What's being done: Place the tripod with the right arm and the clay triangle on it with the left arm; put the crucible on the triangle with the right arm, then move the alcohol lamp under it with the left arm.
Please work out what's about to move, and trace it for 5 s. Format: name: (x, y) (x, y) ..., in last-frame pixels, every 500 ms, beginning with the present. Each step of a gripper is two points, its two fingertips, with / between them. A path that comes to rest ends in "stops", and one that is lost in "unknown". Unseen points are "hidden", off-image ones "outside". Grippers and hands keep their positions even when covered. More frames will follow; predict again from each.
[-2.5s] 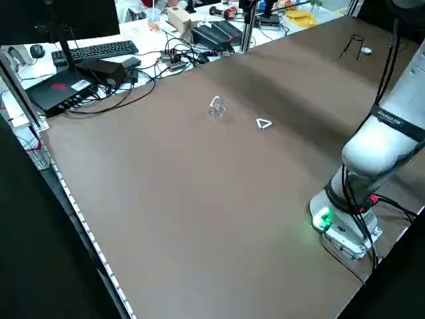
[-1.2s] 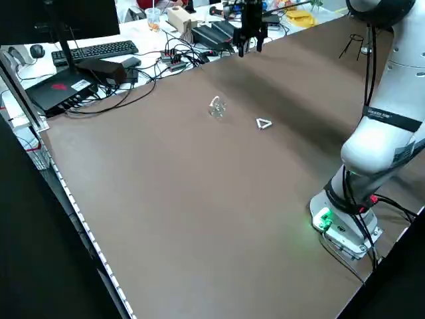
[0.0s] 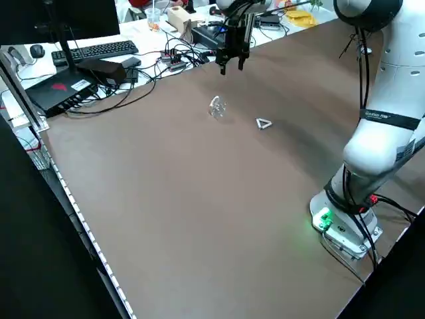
black wire tripod: (352, 47) (352, 47) (352, 47) (352, 47) (352, 47) (352, 47) (352, 47) (352, 47) (352, 47) (341, 52) (324, 60)
left gripper: (223, 74)/(240, 70) (218, 81)/(236, 76) (214, 87)/(231, 82) (209, 93)/(226, 87) (211, 99)/(226, 94) (212, 103)/(226, 98) (213, 104)/(225, 100) stops
right gripper: outside outside outside (359, 32)/(368, 35) (359, 36)/(367, 39) (359, 38)/(365, 41) (360, 38)/(364, 41) (360, 38)/(363, 40) (360, 37)/(362, 39) (350, 42)/(352, 44) (334, 51)/(336, 52)

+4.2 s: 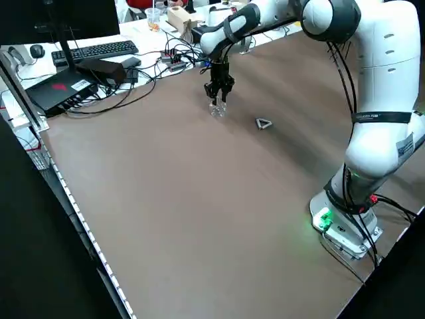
black wire tripod: (352, 47) (335, 55) (317, 63) (301, 71) (299, 75) (298, 79) (297, 81) stops
left gripper: (214, 105)/(224, 102) (215, 105)/(223, 102) (216, 105)/(223, 102) (217, 104)/(223, 102) (218, 105)/(225, 102) (220, 105)/(227, 103) (225, 108)/(233, 106) (237, 115)/(245, 113) (249, 121)/(257, 119) (256, 126)/(264, 124) (258, 128)/(265, 125)
right gripper: (359, 37)/(362, 39) (343, 46)/(346, 47) (327, 54)/(330, 56) (312, 62)/(315, 63) (311, 66)/(313, 67) (309, 69)/(312, 70) (309, 68)/(313, 69) (312, 59)/(318, 60) (314, 50)/(324, 51) (326, 48)/(338, 49) (347, 53)/(359, 55)

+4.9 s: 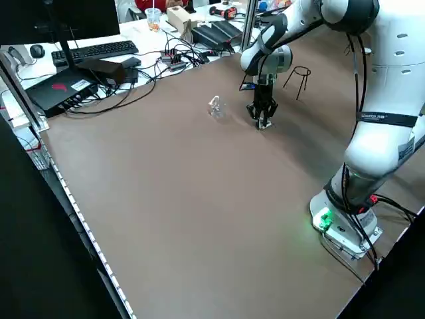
white clay triangle: (264, 124) (263, 123) (263, 122) (260, 107) (266, 81) (276, 63) (287, 62) (298, 61) (304, 62) (304, 66) (303, 69)
left gripper: (258, 128)/(265, 125) (259, 128)/(263, 125) (259, 127)/(262, 124) (255, 112)/(258, 110) (261, 85)/(264, 83) (272, 67)/(275, 65) (284, 66)/(286, 64) (295, 65)/(298, 63) (302, 66)/(304, 64) (302, 69)/(304, 67) (302, 71)/(304, 69)
right gripper: (346, 53)/(358, 55) (351, 49)/(363, 51) (356, 44)/(369, 48) (359, 44)/(372, 47) (362, 46)/(374, 49) (364, 49)/(374, 51) (366, 49)/(373, 52) stops

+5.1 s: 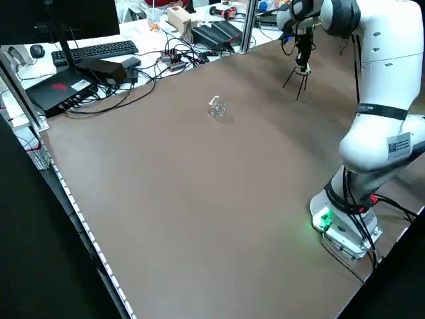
left gripper: (301, 72)/(303, 70) (300, 74)/(302, 72) (298, 75)/(302, 71) (297, 73)/(301, 69) (284, 73)/(290, 69) (254, 76)/(264, 72) (223, 79)/(238, 75) (206, 83)/(223, 79) (203, 86)/(221, 83) (200, 89)/(219, 86) (192, 90)/(213, 89)
right gripper: (369, 50)/(371, 52) (369, 49)/(371, 51) (368, 46)/(371, 48) (366, 43)/(369, 45) (358, 43)/(360, 45) (339, 48)/(341, 50) (320, 53)/(322, 54) (309, 56)/(311, 58) (307, 59)/(309, 60) (305, 62)/(307, 63) (304, 62)/(307, 64)

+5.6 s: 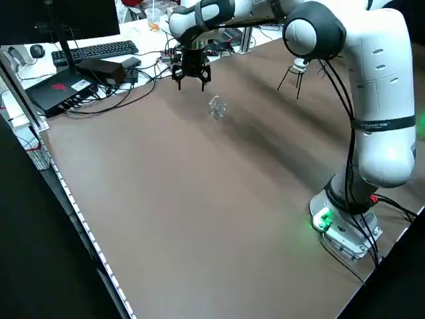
left gripper: (179, 90)/(203, 91) (178, 88)/(201, 90) (176, 86)/(199, 88) (182, 88)/(202, 93) (188, 91)/(206, 98) (195, 95)/(210, 104) (203, 104)/(216, 117) (211, 103)/(222, 114) (216, 102)/(225, 113) (220, 103)/(227, 111) (239, 99)/(247, 107)
right gripper: (303, 62)/(307, 64) (306, 58)/(313, 61) (309, 54)/(318, 57) outside outside outside outside outside outside outside outside

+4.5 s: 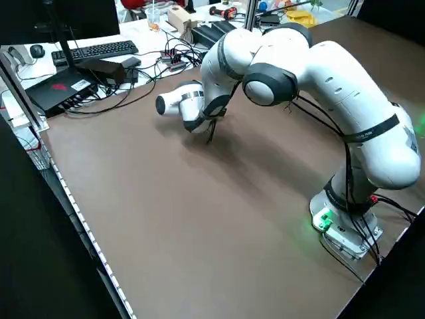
glass alcohol lamp: hidden hidden hidden (277, 93) hidden hidden hidden hidden (288, 90) stops
left gripper: (218, 104)/(226, 112) (238, 99)/(245, 108) (257, 95)/(265, 104) (274, 91)/(282, 100) (279, 90)/(287, 99) (283, 89)/(291, 97) (280, 88)/(289, 97) (276, 87)/(286, 98) (271, 86)/(282, 98) (273, 85)/(285, 97) (276, 84)/(287, 96)

